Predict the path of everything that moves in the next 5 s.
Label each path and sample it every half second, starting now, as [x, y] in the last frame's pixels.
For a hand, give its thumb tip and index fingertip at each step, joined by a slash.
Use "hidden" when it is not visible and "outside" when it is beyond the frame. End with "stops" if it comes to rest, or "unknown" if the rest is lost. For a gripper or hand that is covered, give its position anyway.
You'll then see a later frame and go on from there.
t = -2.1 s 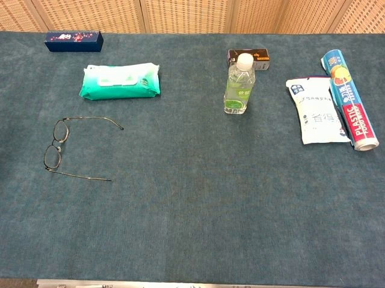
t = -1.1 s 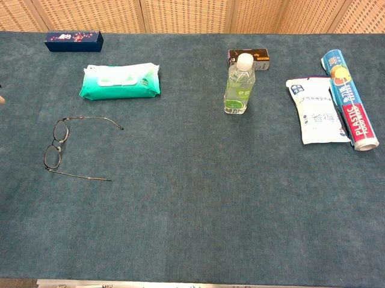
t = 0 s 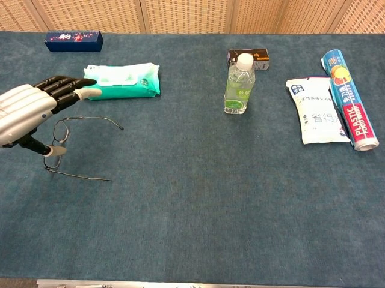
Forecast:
thin-framed eyeglasses: [70, 147] [70, 147] [70, 147] [67, 146] [60, 143] [52, 141] [42, 141] stops
five-fingered robot hand: [66, 150]/[101, 92] [64, 151]/[101, 100] [58, 151]/[93, 101] [51, 150]/[85, 101] [43, 148]/[75, 98] [36, 146]/[67, 95] [22, 131]/[48, 73] [9, 125]/[29, 55] [2, 142]/[22, 67] [0, 155]/[18, 82] [4, 161]/[19, 91]

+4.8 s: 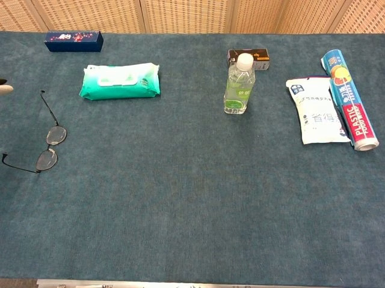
thin-framed eyeglasses: [42, 142] [43, 142] [47, 145] [45, 155] [43, 161] [43, 161] [43, 161] [43, 161] [42, 162] [41, 163] [44, 166]
five-fingered robot hand: [0, 161]/[13, 89] [10, 161]/[29, 94] [30, 163]/[50, 96] [53, 163]/[74, 97] [58, 159]/[79, 93] [42, 146]/[58, 77] [2, 113]/[3, 35] outside [13, 113]/[23, 48] [21, 126]/[37, 61] [39, 144]/[61, 84]

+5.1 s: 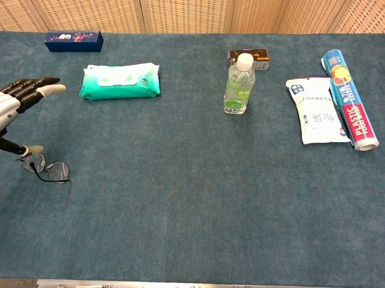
thin-framed eyeglasses: [45, 166] [50, 168] [55, 169] stops
five-fingered robot hand: [43, 148]/[66, 88] [55, 154]/[79, 95] [61, 154]/[86, 96] [58, 148]/[83, 88] [48, 142]/[72, 81] [46, 149]/[70, 92] [49, 161]/[76, 106] [53, 167]/[81, 115] [35, 148]/[61, 86] [7, 153]/[32, 80] [17, 177]/[46, 101]

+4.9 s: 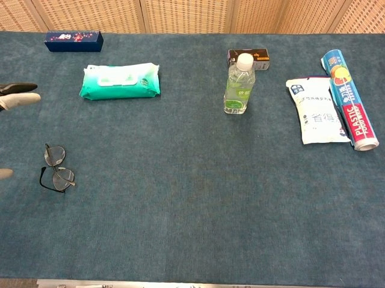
five-fingered robot hand: [13, 173]/[40, 97] [36, 191]/[68, 116] [53, 185]/[83, 111] [64, 179]/[93, 108] [69, 174]/[98, 108] [79, 170]/[109, 108] [86, 167]/[116, 107] [80, 167]/[112, 106] [59, 166]/[92, 101] [40, 165]/[70, 97] [36, 162]/[65, 95]

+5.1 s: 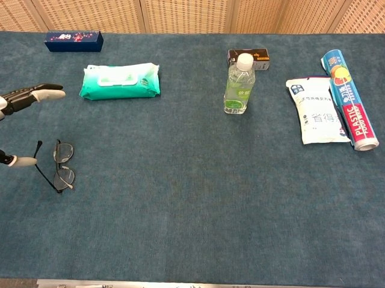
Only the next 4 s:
five-fingered robot hand: [37, 161]/[65, 94] [44, 162]/[72, 98] [48, 163]/[75, 102] [52, 164]/[78, 105] [56, 166]/[82, 108] [60, 167]/[84, 111] [61, 168]/[84, 113] [58, 167]/[81, 111] [34, 149]/[55, 81]

